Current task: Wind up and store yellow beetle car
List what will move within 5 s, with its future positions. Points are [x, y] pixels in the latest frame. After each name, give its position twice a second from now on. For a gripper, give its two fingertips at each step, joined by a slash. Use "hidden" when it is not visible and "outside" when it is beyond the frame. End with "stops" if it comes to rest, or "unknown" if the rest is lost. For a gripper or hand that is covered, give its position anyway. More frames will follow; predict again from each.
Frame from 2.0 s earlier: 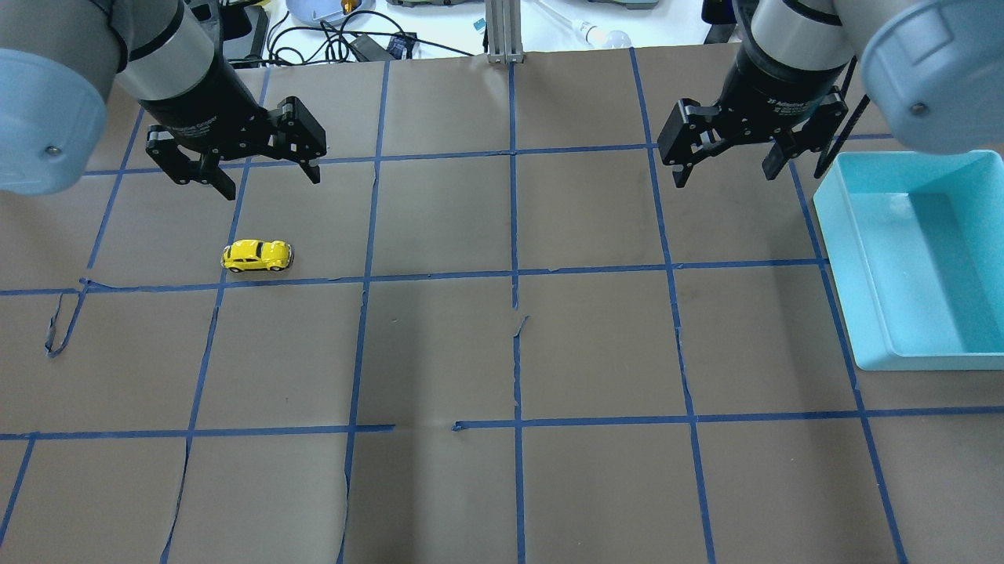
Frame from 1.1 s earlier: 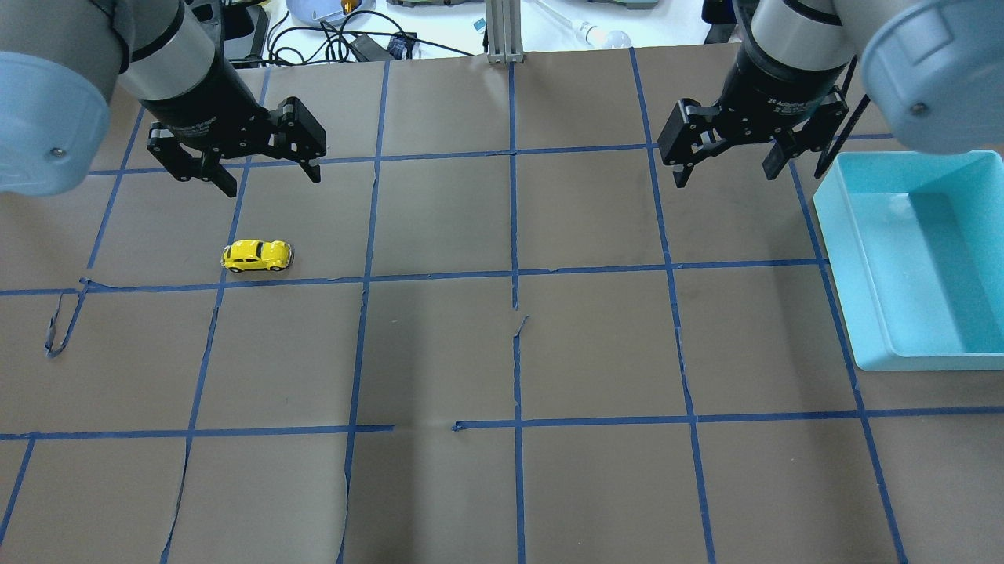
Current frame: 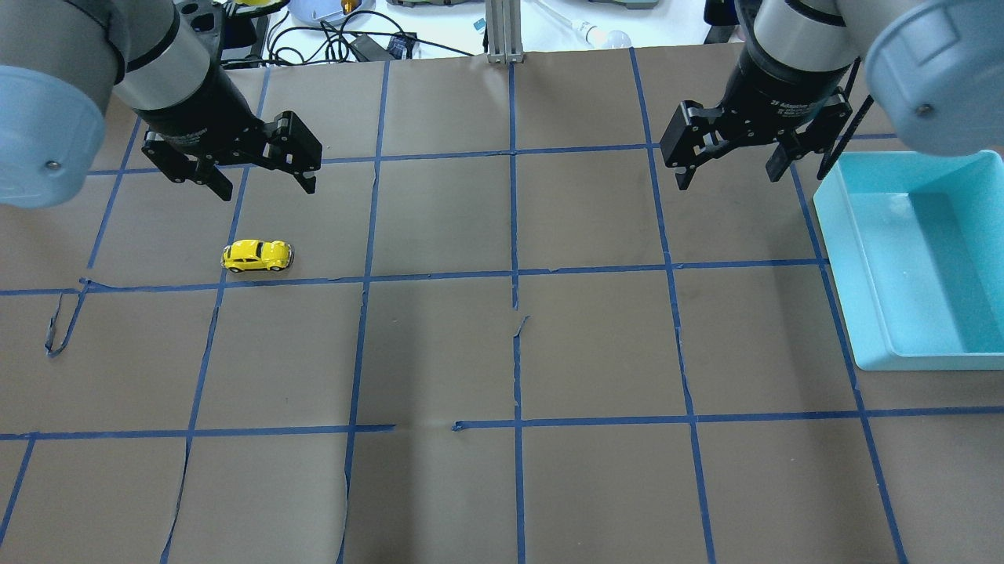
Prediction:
robot's left gripper: [234, 194]/[310, 184] [232, 196]/[308, 181] [232, 196]/[309, 181] [228, 194]/[304, 176] [181, 198]/[248, 171] [195, 229]/[247, 194] [213, 259]/[245, 213] [230, 265]/[249, 218] [238, 268]/[254, 222] stops
robot's right gripper: [684, 182]/[767, 175] [683, 183]/[766, 176] [681, 182]/[764, 175] [680, 182]/[763, 175] [679, 190]/[761, 184] [681, 193]/[763, 187] [685, 208]/[769, 202] [683, 216]/[765, 211] [685, 207]/[767, 201] [689, 187]/[772, 181] [690, 180]/[774, 174]

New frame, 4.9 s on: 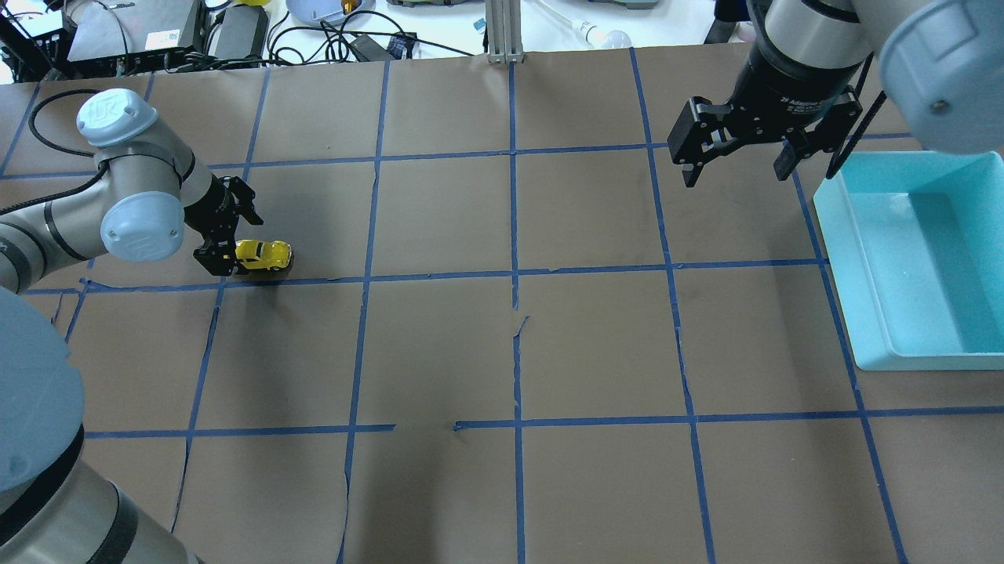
yellow beetle toy car: [257, 255] [257, 255] [257, 255] [258, 254] [255, 255] [251, 257] [243, 257] [239, 257] [237, 257] [226, 259] [222, 260]
robot's left gripper: [245, 271]/[258, 225] [244, 270]/[256, 225] [249, 269]/[258, 231] [256, 264]/[261, 243] [256, 265]/[262, 244] [248, 267]/[253, 245] [241, 268]/[246, 247] [235, 269]/[240, 247] [232, 267]/[238, 245] [221, 270]/[227, 248] [217, 270]/[223, 248]

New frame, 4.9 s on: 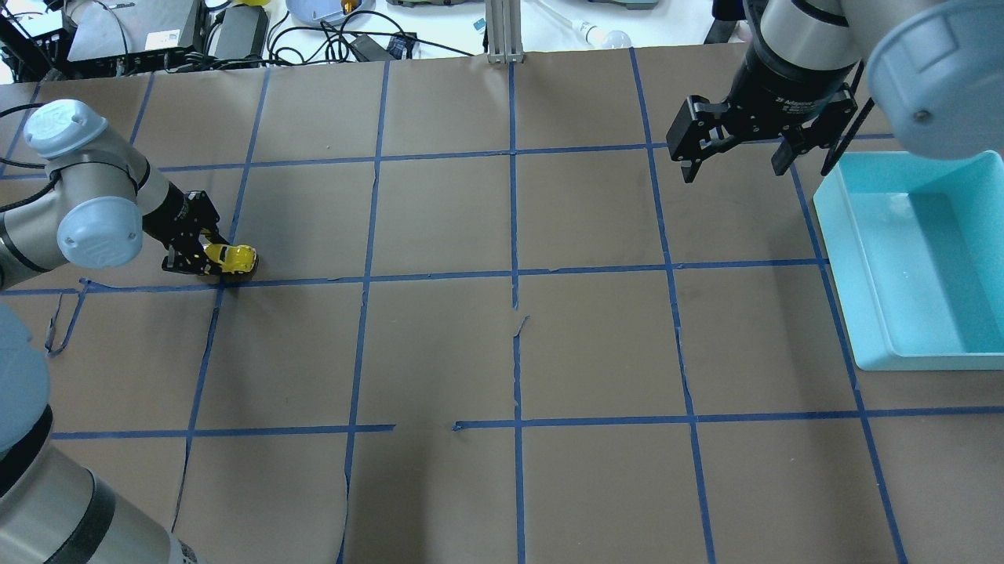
yellow beetle toy car: [223, 260] [219, 260] [215, 260] [209, 261] [202, 262] [199, 263] [225, 263] [314, 263] [469, 260] [563, 260] [604, 260]
robot's left gripper: [217, 270]/[223, 248] [214, 270]/[220, 248] [212, 270]/[219, 248] [205, 271]/[212, 249] [196, 273]/[203, 251] [195, 273]/[201, 251] [178, 284]/[191, 245] [173, 284]/[189, 238] [173, 283]/[189, 238] [165, 268]/[182, 221] [185, 219]/[212, 168]

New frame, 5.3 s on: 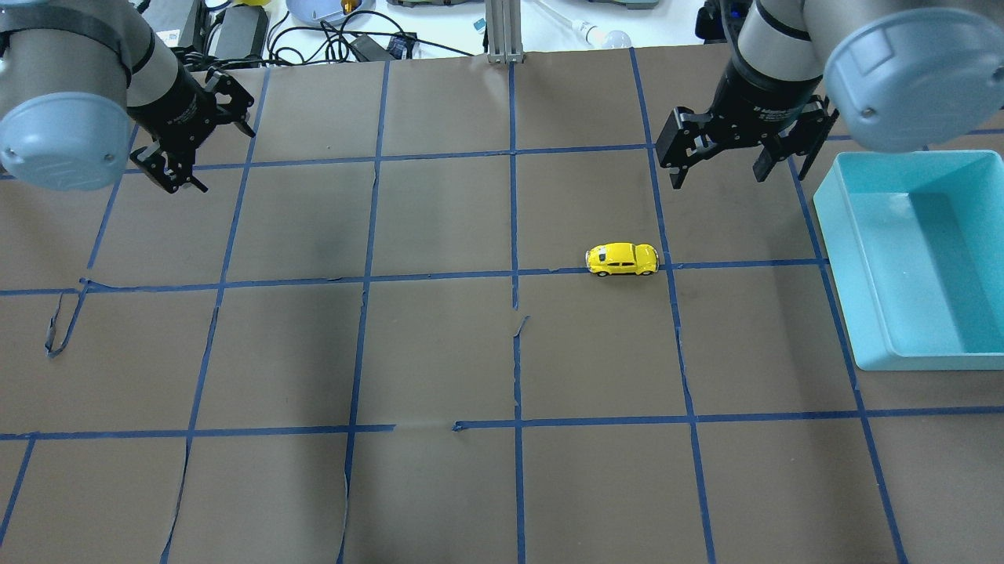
yellow beetle toy car: [621, 260] [621, 260] [621, 260] [621, 260] [621, 260] [621, 260] [621, 260] [621, 260] [623, 254] [666, 213] [774, 169]
robot's left gripper: [204, 188]/[245, 138] [239, 183]/[302, 145] [240, 188]/[317, 171] [238, 180]/[316, 171] [237, 184]/[316, 175] [231, 192]/[312, 183] stops
robot's right gripper: [679, 181]/[755, 175] [663, 189]/[723, 161] [649, 216]/[686, 173] [622, 241]/[643, 193] [606, 272]/[620, 225] [610, 278]/[617, 229] [612, 279]/[618, 230] [616, 283]/[622, 237] [623, 269]/[626, 245] [646, 232]/[649, 207] [778, 161]/[778, 134]

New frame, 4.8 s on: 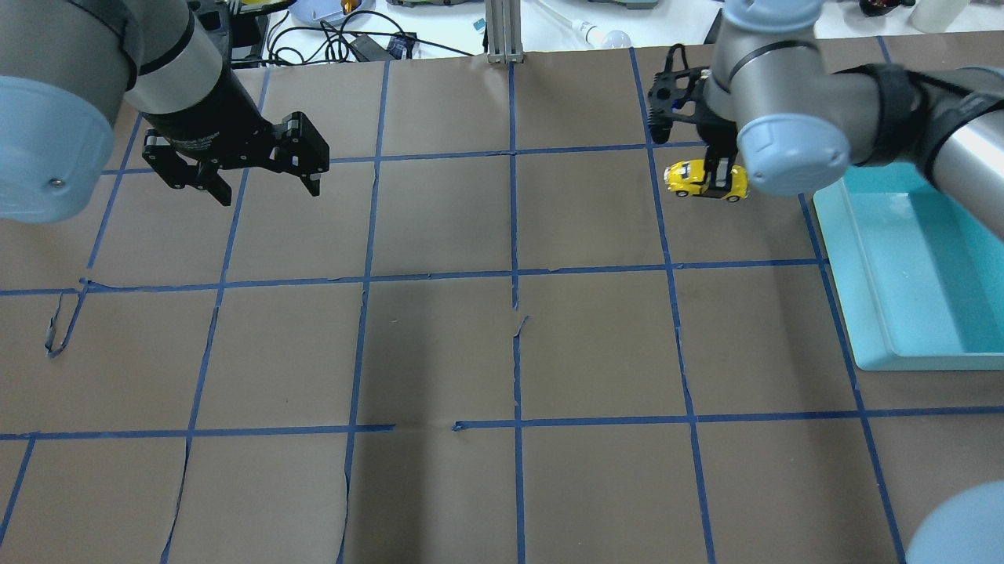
yellow beetle toy car: [706, 180] [859, 156] [931, 176] [932, 214] [915, 237] [902, 255] stops
robot's right gripper: [708, 191]/[711, 165] [873, 150]/[869, 123] [968, 190]/[957, 164] [939, 240]/[926, 215] [927, 256]/[914, 233] [926, 263]/[910, 233] [955, 249]/[932, 198] [984, 227]/[996, 170] [884, 195]/[949, 165] [734, 191]/[809, 179] [709, 197]/[791, 186]

